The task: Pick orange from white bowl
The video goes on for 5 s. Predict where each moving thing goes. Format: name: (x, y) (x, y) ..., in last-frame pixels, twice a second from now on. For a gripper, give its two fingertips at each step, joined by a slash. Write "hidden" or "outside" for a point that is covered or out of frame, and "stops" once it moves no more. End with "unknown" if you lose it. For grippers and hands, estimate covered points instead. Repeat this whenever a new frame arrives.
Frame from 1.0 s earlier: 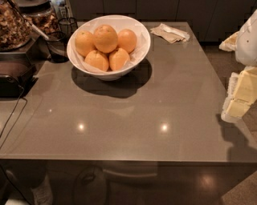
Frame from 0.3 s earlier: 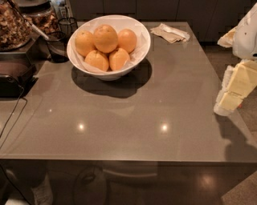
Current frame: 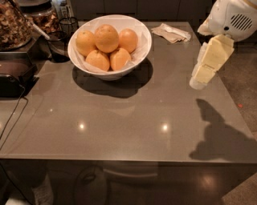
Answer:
robot gripper with padded yellow fingers: (196, 85)/(199, 31) (189, 79)/(194, 28) (173, 67)/(182, 22) (158, 56)/(166, 16) (153, 52)/(162, 14) (137, 45)/(146, 11) (127, 43)/(135, 10) (119, 42)/(126, 11) (114, 41)/(120, 12) (108, 42)/(112, 14) (106, 44)/(108, 17)

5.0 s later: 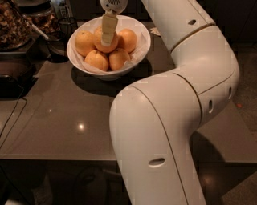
orange: (106, 38) (106, 38) (106, 38) (106, 38) (108, 37) (108, 32) (106, 28) (106, 32) (107, 34) (108, 42) (105, 50)
robot gripper with padded yellow fingers: (106, 44)/(108, 17) (105, 47)/(108, 20) (105, 50)/(108, 26) (106, 50)/(108, 30) (108, 48)/(110, 29) (107, 44)/(109, 24) (106, 42)/(108, 20) (105, 46)/(107, 23) (106, 48)/(108, 25) (104, 57)/(109, 31) (102, 66)/(107, 37)

